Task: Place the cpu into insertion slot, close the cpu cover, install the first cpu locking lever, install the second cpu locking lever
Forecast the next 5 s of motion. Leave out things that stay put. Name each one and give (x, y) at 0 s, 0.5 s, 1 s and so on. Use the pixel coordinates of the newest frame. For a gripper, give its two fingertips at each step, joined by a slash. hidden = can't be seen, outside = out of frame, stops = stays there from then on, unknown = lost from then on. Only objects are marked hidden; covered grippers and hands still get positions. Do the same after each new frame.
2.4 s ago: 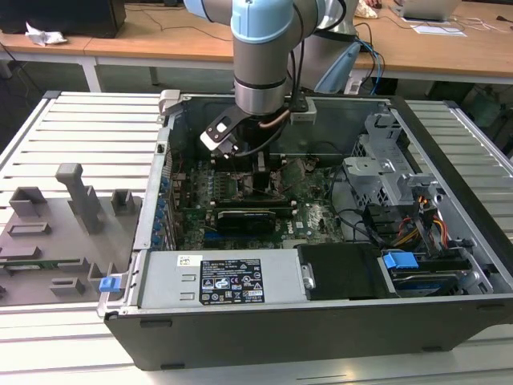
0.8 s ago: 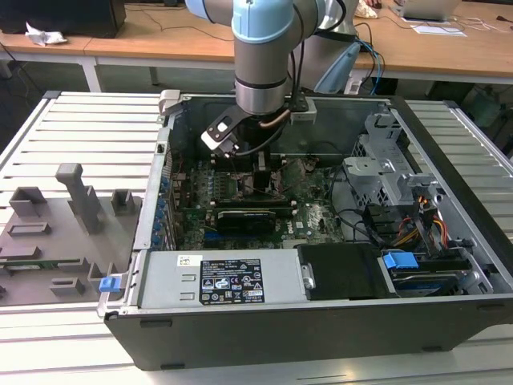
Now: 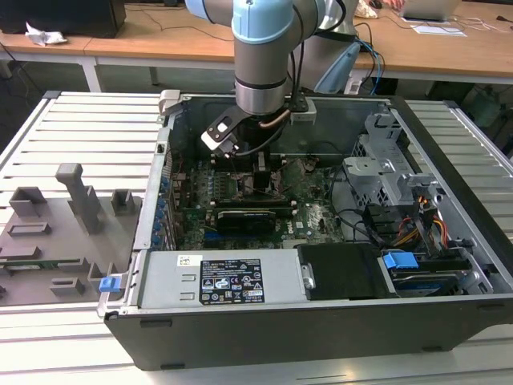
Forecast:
gripper: (259, 195)/(258, 179) (259, 196)/(258, 178) (259, 195)/(257, 177) (259, 195)/(257, 176) (259, 194)/(258, 176) (259, 193)/(258, 174) (259, 188)/(258, 179) (259, 183)/(259, 183) stops

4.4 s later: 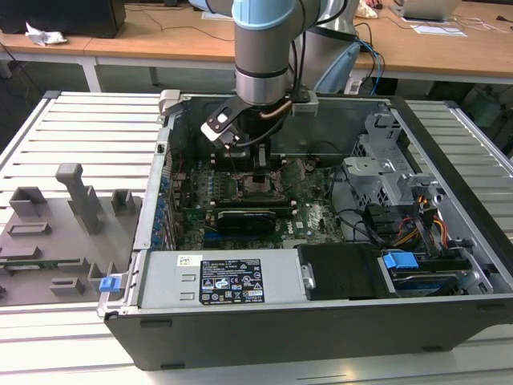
gripper: (259, 182)/(259, 182) (259, 181)/(259, 180) (260, 177)/(260, 177) (261, 167)/(261, 166) (261, 168)/(261, 168) (269, 168)/(269, 168) (283, 168)/(283, 168) (292, 168)/(292, 168) (297, 166)/(297, 166) (304, 165)/(304, 165) (310, 164)/(310, 164)

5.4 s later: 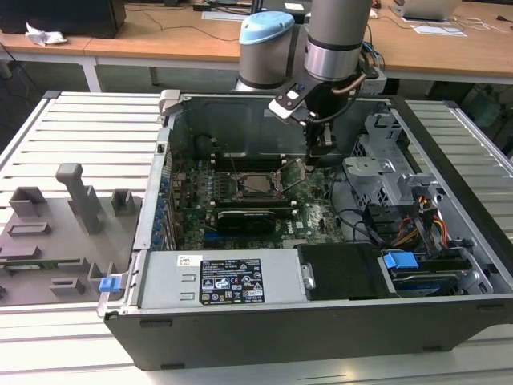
metal cpu cover: (291, 175) (291, 175) (290, 175) (287, 174) (280, 172) (271, 174) (263, 177) (261, 179) (260, 181) stops
gripper: (312, 165)/(312, 165) (313, 167)/(313, 166) (312, 169)/(312, 169) (305, 169)/(305, 169) (296, 169)/(296, 169) (288, 169)/(288, 169) (280, 170)/(280, 169) (274, 171)/(274, 171) (269, 171)/(269, 171) (268, 171)/(268, 171) (264, 171)/(264, 171)

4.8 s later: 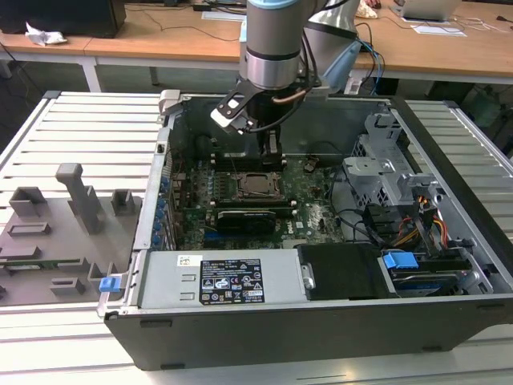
gripper: (266, 171)/(266, 171) (261, 171)/(261, 171) (259, 171)/(259, 171) (259, 170)/(259, 170) (259, 164)/(259, 164) (259, 157)/(259, 157) stops

